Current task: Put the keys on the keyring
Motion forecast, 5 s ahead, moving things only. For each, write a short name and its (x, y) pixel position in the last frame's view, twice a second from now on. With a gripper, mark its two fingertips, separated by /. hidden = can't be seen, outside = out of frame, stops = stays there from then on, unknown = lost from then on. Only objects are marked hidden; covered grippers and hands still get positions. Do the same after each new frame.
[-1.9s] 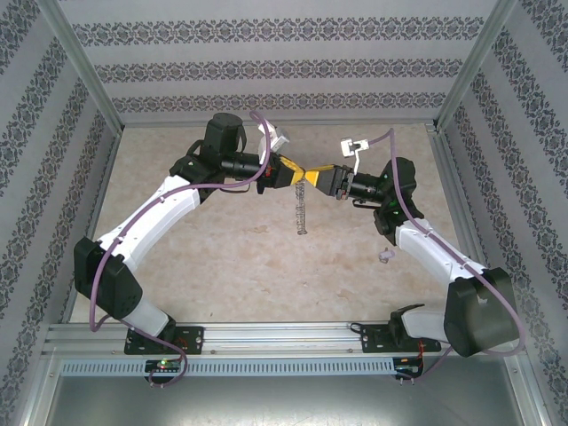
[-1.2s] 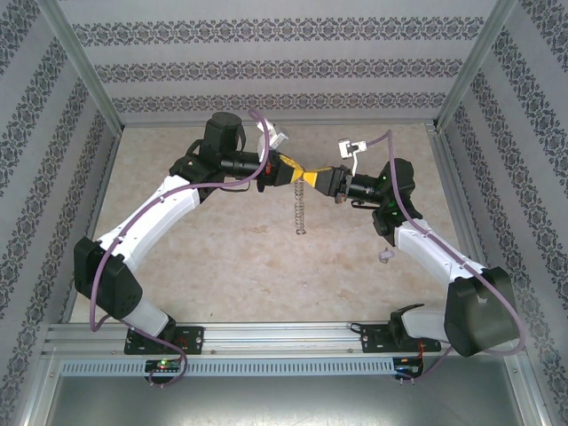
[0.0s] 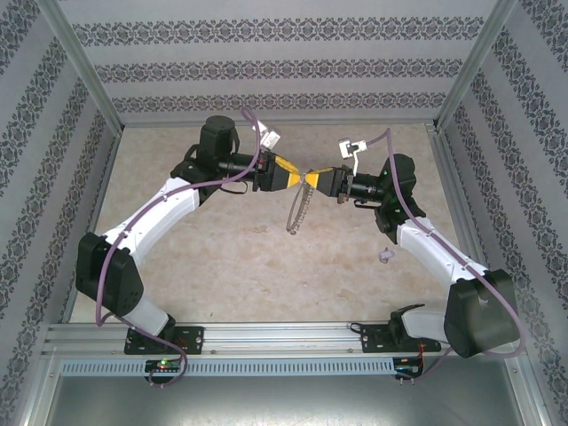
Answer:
small lilac key: (386, 256) (386, 256) (386, 256) (386, 256) (386, 256) (385, 255) (378, 254) (362, 248) stops
robot's right gripper: (306, 178)/(306, 177) (306, 178)/(306, 177) (306, 178)/(306, 178) (348, 159)/(356, 163) (376, 218)/(392, 231) (380, 240)/(394, 255) (362, 237)/(373, 250) (349, 225)/(359, 234) (356, 242)/(367, 249) (354, 244)/(365, 250) (358, 245)/(359, 246)

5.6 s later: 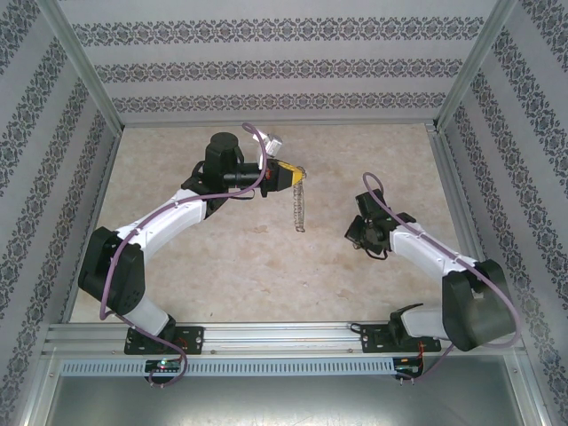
small lilac key: (359, 244) hidden hidden hidden hidden hidden hidden hidden hidden (329, 243) (324, 245)
robot's right gripper: (357, 237)/(357, 238) (352, 239)/(362, 245) (350, 239)/(360, 245) (343, 232)/(352, 235) (341, 233)/(352, 236) (346, 239)/(355, 240) (345, 239)/(353, 239) (345, 240)/(354, 239) (339, 240)/(353, 240) (318, 243)/(329, 246) (317, 245)/(330, 243)

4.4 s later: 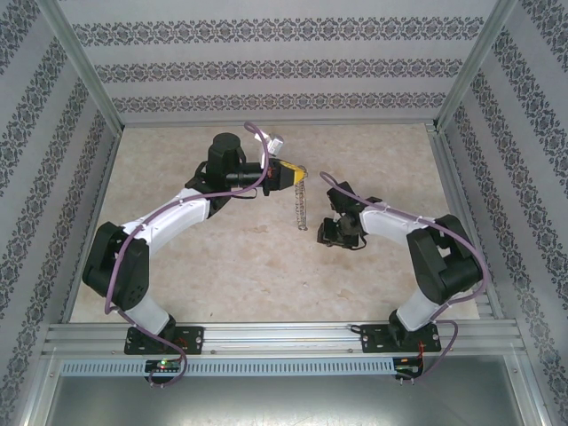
large wire keyring with small rings: (301, 199) (298, 198) (286, 197) (286, 199) (293, 202) (291, 204) (290, 205) (299, 204) (304, 206) stops
small lilac key: (330, 242) (324, 245) hidden hidden hidden hidden (327, 203) (323, 194) (318, 190) stops
robot's left gripper: (303, 174)/(303, 174) (300, 173)/(300, 173) (292, 174)/(292, 174) (291, 175)/(291, 175) (291, 174)/(291, 174) (291, 176)/(291, 177) (291, 180)/(291, 180) (300, 179)/(300, 180) (307, 180)/(307, 181) (309, 185)/(309, 186) (310, 185)/(310, 185)
robot's right gripper: (323, 241)/(335, 243) (319, 239)/(332, 240) (315, 248)/(326, 245) (318, 247)/(324, 245) (328, 243)/(329, 242) (338, 215)/(339, 215) (328, 200)/(328, 200) (326, 193)/(326, 193) (318, 186)/(318, 186) (314, 189)/(315, 189) (315, 189)/(315, 189)

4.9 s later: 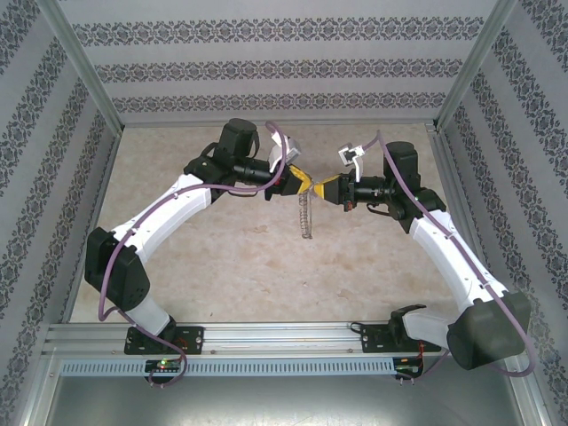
large wire keyring with small rings: (305, 209) (308, 210) (312, 213) stops
small lilac key: (314, 190) (314, 193) (317, 196) (327, 198) (329, 196) (330, 194) (327, 195) (327, 195) (331, 196) (330, 197) (326, 195)
robot's left gripper: (310, 185)/(310, 185) (314, 186)/(314, 187) (317, 190)/(317, 190) (319, 193)/(319, 193) stops
robot's right gripper: (315, 189)/(315, 189) (314, 193)/(314, 192) (318, 197)/(319, 197) (331, 198)/(331, 198) (330, 193)/(330, 193) (332, 194)/(332, 194) (329, 195)/(329, 195) (328, 193)/(328, 193) (336, 192)/(337, 192) (330, 198)/(331, 197) (327, 194)/(327, 194)

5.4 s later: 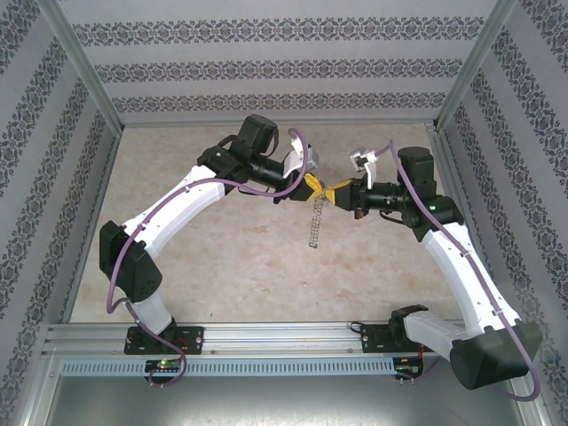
large wire keyring with small rings: (318, 215) (318, 214) (311, 216) (313, 215) (314, 212) (315, 207) (317, 202) stops
robot's left gripper: (321, 193)/(321, 193) (321, 192)/(321, 192) (318, 193)/(318, 193) (319, 189)/(318, 189) (319, 188)/(319, 188) (322, 182)/(322, 182) (324, 174)/(324, 175) (324, 171)/(324, 171) stops
robot's right gripper: (326, 194)/(326, 194) (323, 195)/(323, 195) (321, 197)/(321, 197) (321, 197)/(321, 197) (320, 199)/(320, 199) (321, 194)/(321, 194) (321, 192)/(324, 189) (336, 184)/(340, 180) (334, 174)/(338, 168) (329, 173)/(332, 168) (325, 173)/(325, 173)

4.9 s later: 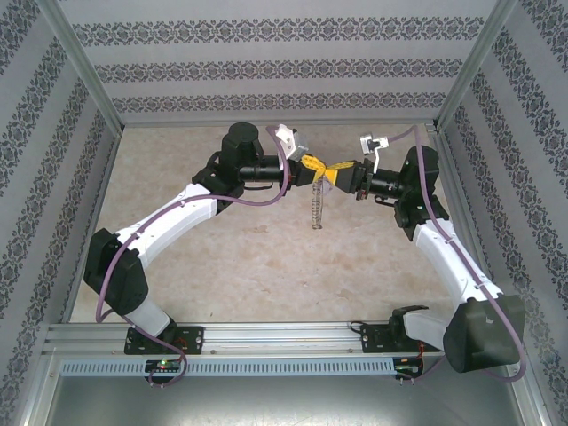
large wire keyring with small rings: (318, 200) (315, 198) (306, 181) (296, 179) (292, 183) (289, 187) (286, 191) (288, 192) (295, 181) (296, 177) (295, 170)
small lilac key: (327, 185) (325, 180) (318, 167) (304, 162) (300, 166) (297, 171) (293, 174) (292, 172) (299, 165) (300, 163) (300, 154)
robot's left gripper: (324, 170)/(324, 170) (320, 160)/(322, 166) (291, 144)/(297, 159) (284, 152)/(288, 166) (288, 152)/(289, 163) (289, 157)/(289, 164) (289, 163)/(289, 165) (289, 162)/(289, 162) (294, 155)/(294, 155) (295, 154)/(295, 154) (296, 142)/(296, 142)
robot's right gripper: (325, 173)/(326, 171) (325, 170)/(325, 170) (319, 151)/(319, 150) (305, 152)/(306, 151) (298, 158)/(298, 157) (293, 161)/(293, 160) (291, 161)/(291, 161) (288, 153)/(292, 145) (310, 148)/(316, 144) (320, 145)/(324, 147) (304, 149)/(307, 151)

